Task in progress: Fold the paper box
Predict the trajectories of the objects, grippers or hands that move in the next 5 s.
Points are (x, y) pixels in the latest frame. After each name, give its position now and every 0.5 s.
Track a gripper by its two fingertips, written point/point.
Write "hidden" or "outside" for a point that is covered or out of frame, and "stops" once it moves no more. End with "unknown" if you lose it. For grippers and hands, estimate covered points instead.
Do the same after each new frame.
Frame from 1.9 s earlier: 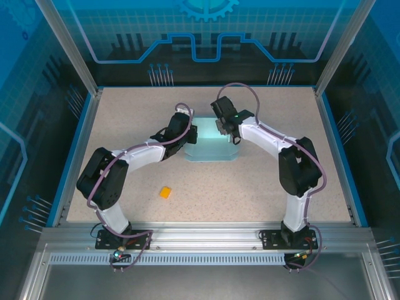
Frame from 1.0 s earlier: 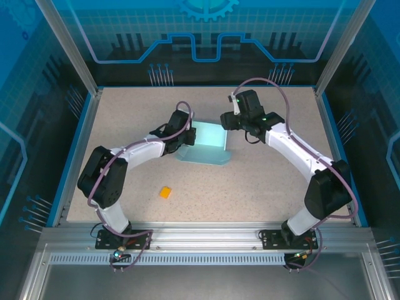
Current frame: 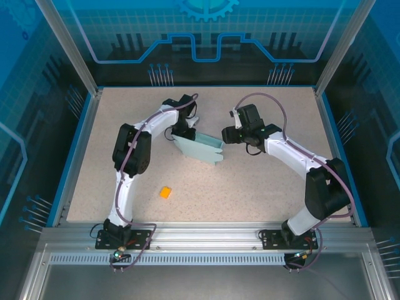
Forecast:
light teal paper box: (199, 148) (199, 144) (198, 140) (199, 139) (203, 141) (206, 142) (206, 143) (207, 143) (206, 144) (202, 147) (202, 146)
robot's left gripper: (186, 143)/(190, 144) (189, 124)/(199, 126) (188, 116)/(199, 118) (195, 122)/(205, 124) (198, 125)/(208, 127) (197, 120)/(207, 122) (194, 109)/(204, 110) (161, 103)/(173, 100) (160, 134)/(171, 127) (160, 144)/(170, 138) (177, 144)/(187, 139)
robot's right gripper: (226, 134)/(238, 132) (234, 133)/(246, 132) (229, 133)/(240, 133) (228, 135)/(239, 135) (228, 135)/(239, 135) (227, 136)/(238, 135) (226, 134)/(237, 133) (219, 137)/(229, 136) (216, 146)/(226, 146) (208, 157)/(216, 156) (216, 151)/(224, 151)

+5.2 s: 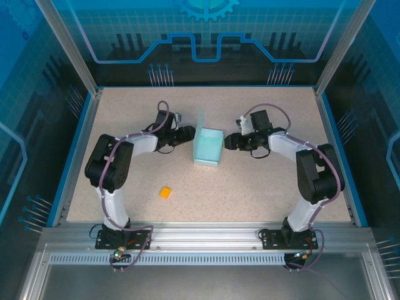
robot's left gripper: (184, 139)/(195, 135) (196, 122)/(206, 119) (184, 123)/(195, 120) (181, 127)/(192, 123) (180, 129)/(191, 125) (179, 130)/(190, 126) (179, 132)/(190, 128) (179, 132)/(190, 128) (178, 132)/(189, 129) (178, 133)/(188, 129) (169, 136)/(180, 131)
robot's right gripper: (224, 145)/(233, 145) (234, 128)/(242, 128) (228, 134)/(233, 134) (225, 137)/(229, 136) (220, 142)/(224, 141) (220, 148)/(223, 147) (222, 147)/(223, 147) (223, 145)/(225, 145) (223, 145)/(226, 143) (218, 144)/(226, 141) (219, 151)/(226, 150)

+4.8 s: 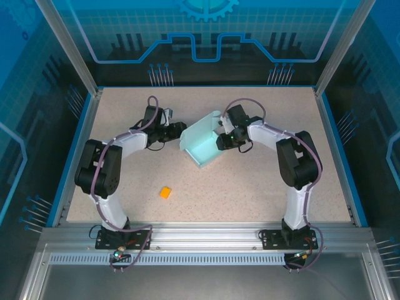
small orange block: (165, 193) (165, 193) (165, 193) (165, 193) hidden hidden (171, 186) hidden hidden hidden (203, 151)
robot's left gripper: (175, 134)/(186, 131) (162, 138)/(174, 132) (151, 133)/(164, 127) (147, 133)/(160, 127) (148, 134)/(161, 128) (149, 135)/(162, 129) (149, 134)/(162, 128) (150, 130)/(162, 124) (150, 130)/(163, 124) (151, 130)/(163, 124) (151, 134)/(164, 128)
robot's right gripper: (220, 146)/(226, 145) (221, 150)/(230, 146) (177, 185)/(184, 172) (164, 203)/(171, 187) (163, 199)/(168, 186) (164, 195)/(168, 186) (169, 191)/(172, 183) (197, 159)/(203, 154) (200, 155)/(207, 151) (198, 154)/(208, 148) (208, 142)/(222, 133)

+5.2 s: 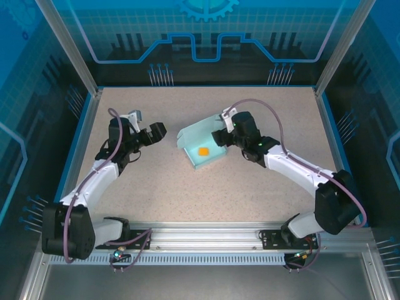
light teal paper box: (202, 141) (202, 141) (202, 141) (202, 141) (201, 140) (199, 136) (198, 133) stops
small orange block: (203, 151) (203, 151) (203, 151) (203, 151) (202, 150) (199, 147) (196, 143) stops
robot's left gripper: (148, 133)/(164, 127) (140, 137)/(157, 131) (152, 146)/(167, 142) (159, 149)/(173, 147) (158, 148)/(172, 147) (160, 149)/(174, 148) (161, 135)/(179, 138) (167, 118)/(181, 125) (173, 123)/(178, 127) (175, 124)/(178, 125) (176, 124)/(177, 124)
robot's right gripper: (217, 131)/(234, 123) (239, 117)/(261, 113) (231, 128)/(246, 117) (222, 126)/(230, 116) (217, 126)/(221, 119) (218, 125)/(219, 123) stops

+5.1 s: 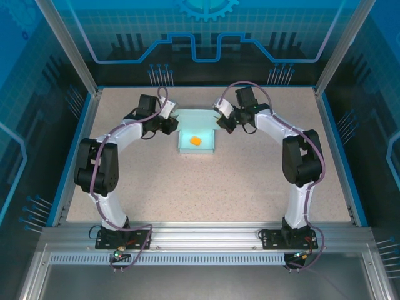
light teal paper box: (196, 130) (201, 128) (197, 131) (196, 131) (196, 132) (195, 132) (194, 135) (193, 137) (192, 139) (191, 143) (190, 146)
small orange block: (196, 141) (199, 139) (197, 142) (196, 141) (196, 141) (194, 140) (194, 142) (193, 144) (192, 145) (191, 147) (191, 149)
robot's left gripper: (176, 124)/(177, 124) (180, 124)/(181, 125) (177, 128)/(177, 128) (177, 127)/(177, 127) (177, 128)/(177, 128) (177, 127)/(177, 127) (177, 130)/(177, 130) (176, 133)/(176, 133) (175, 135)/(176, 135) (175, 139)/(175, 139) (174, 142)/(174, 142)
robot's right gripper: (218, 122)/(218, 122) (220, 121)/(220, 121) (215, 122)/(215, 122) (214, 122)/(214, 122) (213, 122)/(213, 122) (212, 122)/(212, 122) (211, 126)/(212, 126) (211, 128)/(211, 128) (209, 130)/(209, 130) (209, 134)/(209, 134) (209, 138)/(209, 138)

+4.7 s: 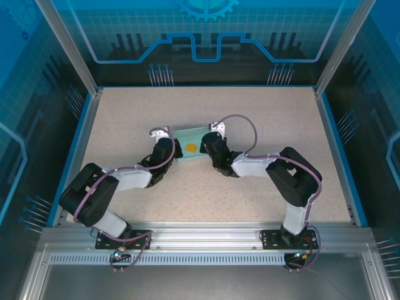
robot's left gripper: (174, 141)/(174, 141) (173, 144)/(174, 144) (172, 146)/(172, 146) (172, 146)/(172, 146) (170, 147)/(173, 147) (167, 149)/(173, 148) (162, 149)/(172, 148) (153, 137)/(167, 135) (180, 122)/(192, 122) (186, 135)/(196, 135) (186, 142)/(196, 143)
robot's right gripper: (209, 136)/(209, 136) (209, 139)/(209, 139) (208, 142)/(209, 142) (208, 142)/(208, 142) (208, 143)/(208, 143) (208, 143)/(209, 143) (209, 143)/(209, 143) (208, 143)/(209, 143) (208, 143)/(208, 143) (208, 143)/(208, 142) (211, 150)/(214, 149)

